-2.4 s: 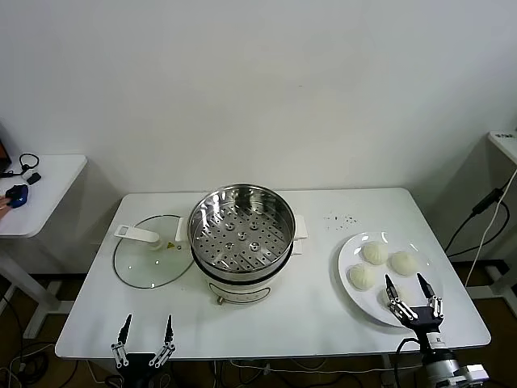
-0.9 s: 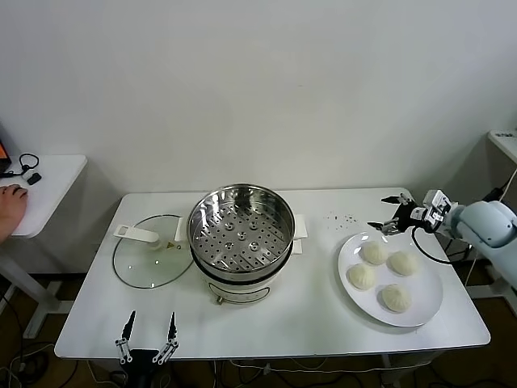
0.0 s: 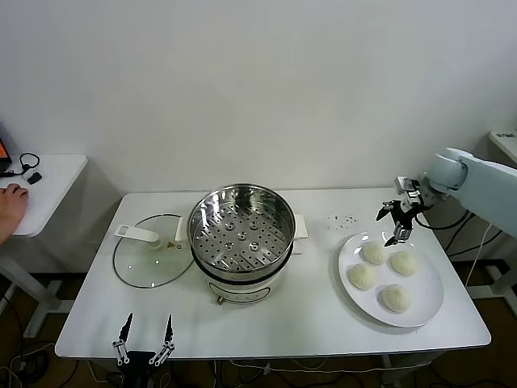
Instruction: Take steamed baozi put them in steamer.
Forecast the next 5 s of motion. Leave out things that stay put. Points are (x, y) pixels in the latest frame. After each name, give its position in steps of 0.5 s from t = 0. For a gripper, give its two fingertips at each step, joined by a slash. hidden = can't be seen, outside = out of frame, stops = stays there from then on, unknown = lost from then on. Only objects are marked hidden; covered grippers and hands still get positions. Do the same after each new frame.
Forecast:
white baozi: (375, 252) (375, 252) (374, 253) (374, 253) (372, 252) (370, 251) (362, 240) (342, 212) (294, 196) (254, 195) (240, 205)
left gripper: (132, 313)/(170, 314) (131, 314)/(169, 316) (130, 316)/(168, 317) (128, 317)/(166, 318) (127, 317)/(165, 318) (126, 317)/(165, 318) (125, 316)/(164, 318) (125, 314)/(165, 316) (126, 311)/(166, 313) (124, 309)/(163, 310) (124, 306)/(163, 308)
right gripper: (385, 246)/(376, 220) (385, 250)/(375, 225) (386, 255)/(374, 231) (386, 259)/(373, 236) (383, 259)/(371, 237) (381, 259)/(369, 238) (371, 249)/(358, 228) (351, 222)/(334, 202) (306, 202)/(283, 188) (267, 197)/(242, 192) (254, 206)/(227, 200)

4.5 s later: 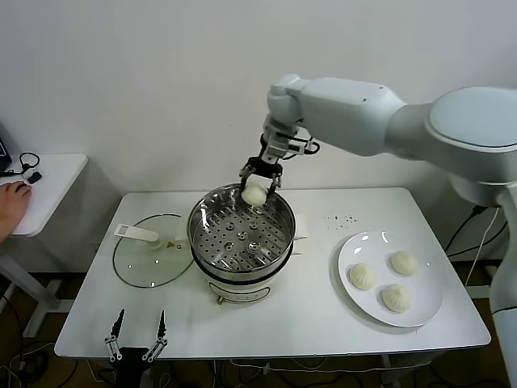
white baozi: (254, 195) (240, 205) (242, 209) (242, 213) stops
right gripper: (267, 197)/(242, 192) (254, 206)/(227, 200) (256, 210)/(229, 206) (256, 209)/(221, 200) (275, 198)/(243, 191) (335, 197)/(302, 187) (379, 233)/(355, 209) (386, 266)/(370, 239) (375, 281)/(362, 253) (368, 289)/(357, 262) (366, 289)/(354, 262)

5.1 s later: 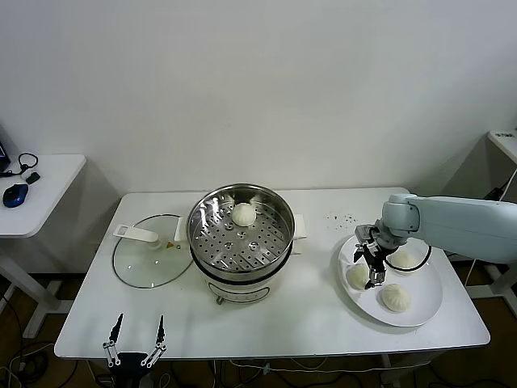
white baozi: (359, 276) (359, 276) (358, 266) (354, 253) (327, 224) (280, 210) (240, 213) (224, 225) (217, 232) stops
right gripper: (365, 289)/(354, 262) (364, 287)/(355, 264) (363, 277)/(353, 254) (358, 263)/(347, 240) (331, 235)/(321, 212) (283, 220)/(275, 197) (242, 223)/(236, 200) (225, 235)/(218, 211) (219, 241)/(211, 217) (230, 239)/(221, 212) (269, 230)/(258, 202)

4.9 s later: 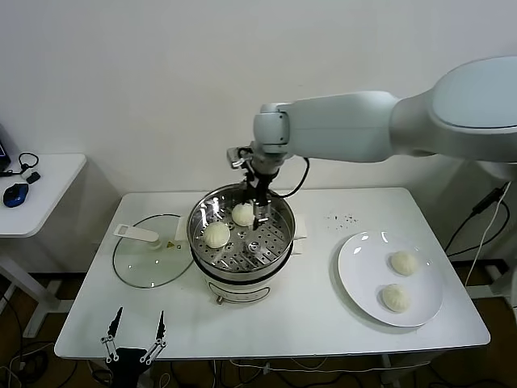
white baozi: (396, 297) (396, 297) (396, 297) (396, 297) (396, 297) (396, 297) (395, 296) (394, 295) (380, 274) (353, 230) (307, 211)
right gripper: (254, 230)/(245, 201) (325, 231)/(310, 204) (372, 253)/(356, 225) (392, 285)/(376, 255) (397, 297)/(383, 268) (403, 310)/(389, 280) (402, 308)/(390, 280) (400, 305)/(390, 280) (388, 285)/(377, 261) (362, 238)/(348, 216) (318, 216)/(300, 198)

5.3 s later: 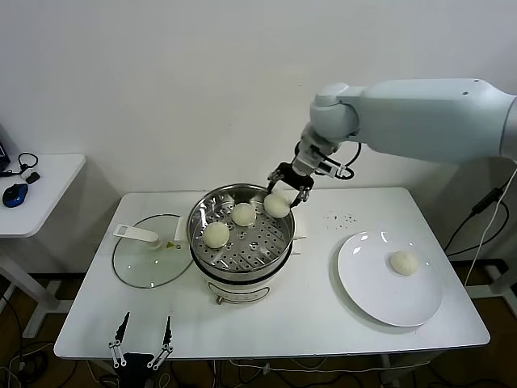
white baozi: (277, 205) (256, 221) (244, 237) (244, 243) stops
left gripper: (128, 311)/(170, 315) (127, 312)/(168, 315) (127, 313)/(167, 316) (127, 313)/(167, 317) (126, 313)/(167, 317) (127, 314)/(167, 318) (128, 316)/(168, 320) (130, 318)/(169, 322) (131, 321)/(170, 325) stops
right gripper: (290, 207)/(268, 192) (270, 221)/(245, 213) (258, 236)/(230, 230) (255, 243)/(225, 239) (263, 236)/(229, 228) (301, 239)/(271, 225) (346, 246)/(323, 226) (392, 252)/(374, 227) (408, 262)/(393, 236) (415, 270)/(401, 245) (412, 272)/(400, 248)

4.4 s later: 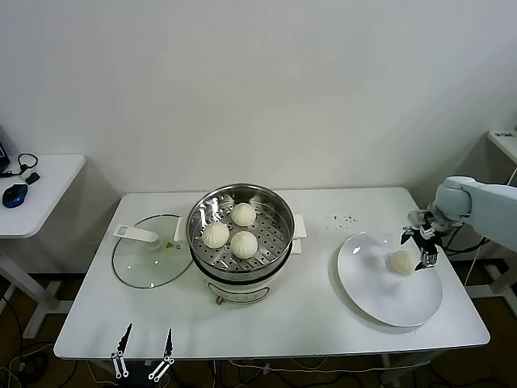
white baozi: (404, 263) (403, 263) (402, 263) (392, 253) (382, 243) (343, 220) (298, 202) (272, 208) (269, 218) (270, 224) (272, 231)
left gripper: (132, 323)/(170, 328) (132, 323)/(170, 328) (132, 323)/(170, 327) (134, 320)/(173, 325) (136, 317)/(175, 322) (138, 315)/(178, 320) (138, 313)/(178, 318) (136, 315)/(174, 320) stops
right gripper: (415, 270)/(401, 244) (413, 272)/(400, 247) (410, 273)/(399, 251) (400, 262)/(390, 241) (389, 251)/(380, 231) (350, 229)/(342, 208) (305, 211)/(298, 189) (277, 216)/(270, 194) (274, 226)/(269, 204) (275, 231)/(269, 208) (279, 229)/(268, 203)

